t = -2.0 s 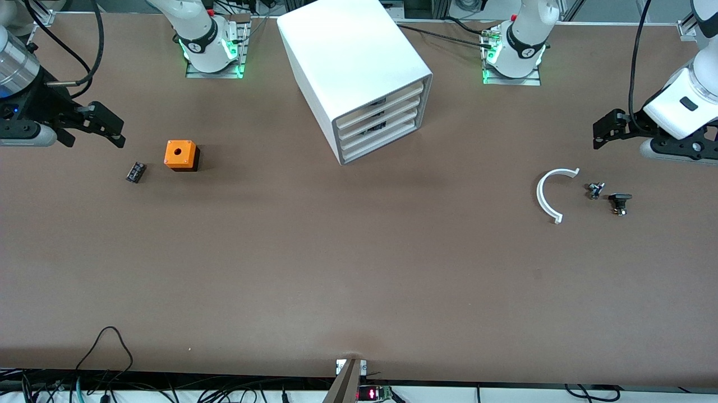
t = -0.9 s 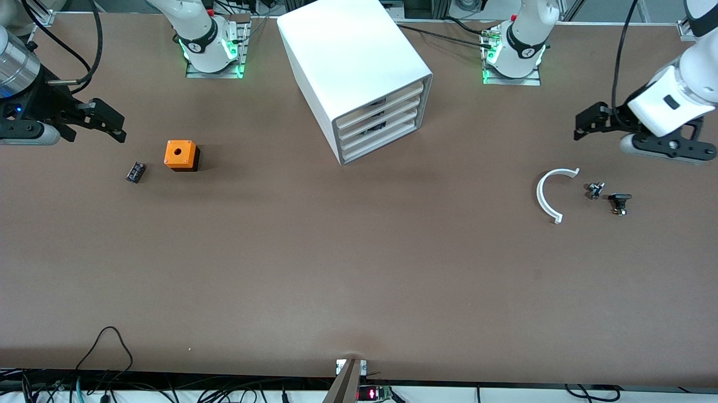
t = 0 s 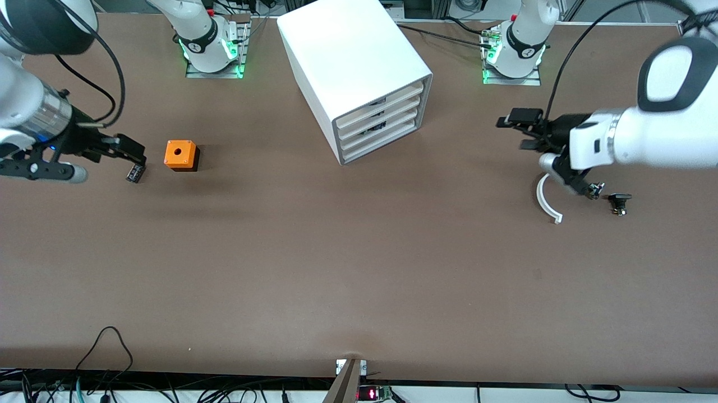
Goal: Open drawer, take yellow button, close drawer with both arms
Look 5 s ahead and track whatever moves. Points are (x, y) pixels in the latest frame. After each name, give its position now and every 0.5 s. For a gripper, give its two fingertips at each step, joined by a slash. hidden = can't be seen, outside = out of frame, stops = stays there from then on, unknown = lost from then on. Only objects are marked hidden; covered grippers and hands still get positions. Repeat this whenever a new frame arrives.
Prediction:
white cabinet drawer: (366, 74) (366, 74) (366, 74) (366, 74) (366, 75) (367, 76) (375, 90) (396, 120) stops
yellow push button with black and blue body: hidden hidden hidden hidden hidden hidden (383, 113) (407, 144) stops
robot's left gripper: (498, 123)/(520, 143) (459, 139)/(467, 158) (417, 117)/(423, 135) (401, 99)/(406, 115) (393, 90)/(395, 103) (392, 94)/(392, 97) (405, 109)/(405, 112) (428, 140)/(429, 142) (438, 141)/(439, 155) (487, 138)/(497, 159) (531, 144)/(554, 167)
robot's right gripper: (100, 158)/(141, 162) (115, 169)/(155, 174) (155, 166)/(193, 176) (193, 177)/(228, 190) (211, 175)/(244, 192) (241, 180)/(272, 199) (260, 182)/(288, 206) (285, 179)/(311, 205) (332, 163)/(356, 189) (378, 136)/(400, 161) (399, 126)/(420, 150)

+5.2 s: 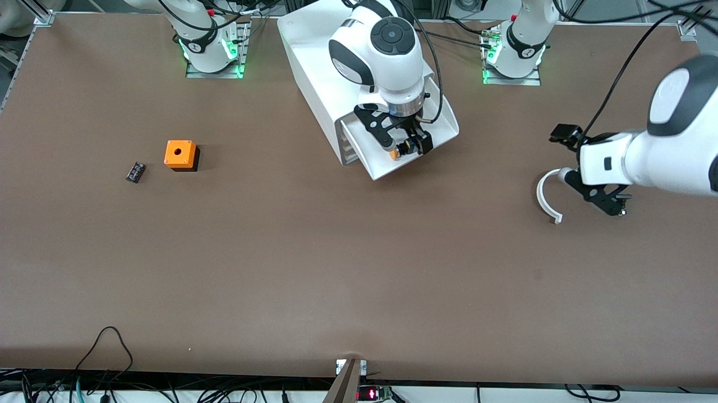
white cabinet drawer: (396, 121) (396, 121) (396, 121) (396, 121) (396, 121) (394, 118) (388, 110) (382, 102) (375, 91) (368, 78) (366, 74)
yellow push button with black and blue body: (406, 147) (406, 142) (405, 137) (388, 143) (328, 173) (263, 203) (223, 220) (182, 237) (164, 245) (167, 245) (171, 243)
robot's left gripper: (552, 138)/(582, 161) (579, 140)/(618, 163) (572, 151)/(611, 170) (543, 156)/(581, 157) (493, 196)/(525, 190) (429, 198)/(456, 186) (409, 176)/(436, 163) (395, 162)/(424, 150) (377, 141)/(407, 130) (372, 127)/(402, 118) (367, 121)/(396, 111)
robot's right gripper: (399, 127)/(420, 151) (403, 132)/(418, 149) (409, 136)/(417, 144) (405, 124)/(414, 133) (336, 162)/(346, 171) (258, 188)/(270, 193) (194, 212)/(208, 214) (166, 229)/(178, 230) stops

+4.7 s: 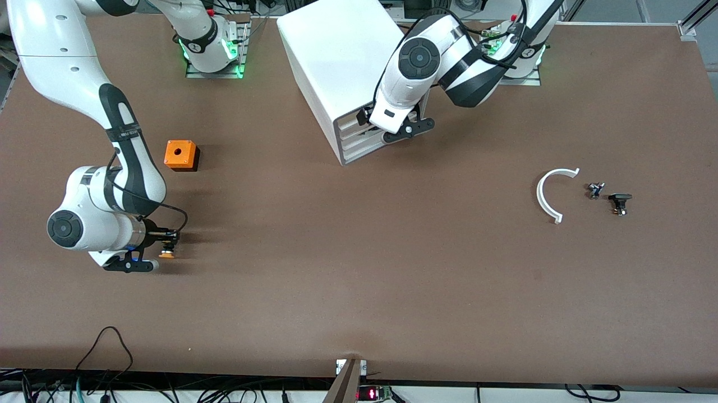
robot's left gripper: (368, 122)/(398, 112) (367, 122)/(397, 111) (400, 140)/(433, 130) (461, 160)/(499, 156) (527, 171)/(569, 176) (598, 177)/(643, 184) (596, 153)/(641, 159) (595, 152)/(640, 158) (590, 151)/(635, 157) stops
robot's right gripper: (165, 234)/(175, 235) (163, 234)/(178, 235) (150, 237)/(180, 238) (129, 230)/(162, 230) (103, 213)/(141, 213) (80, 179)/(122, 181) (66, 150)/(111, 151) (63, 136)/(109, 139) (70, 130)/(115, 132) stops

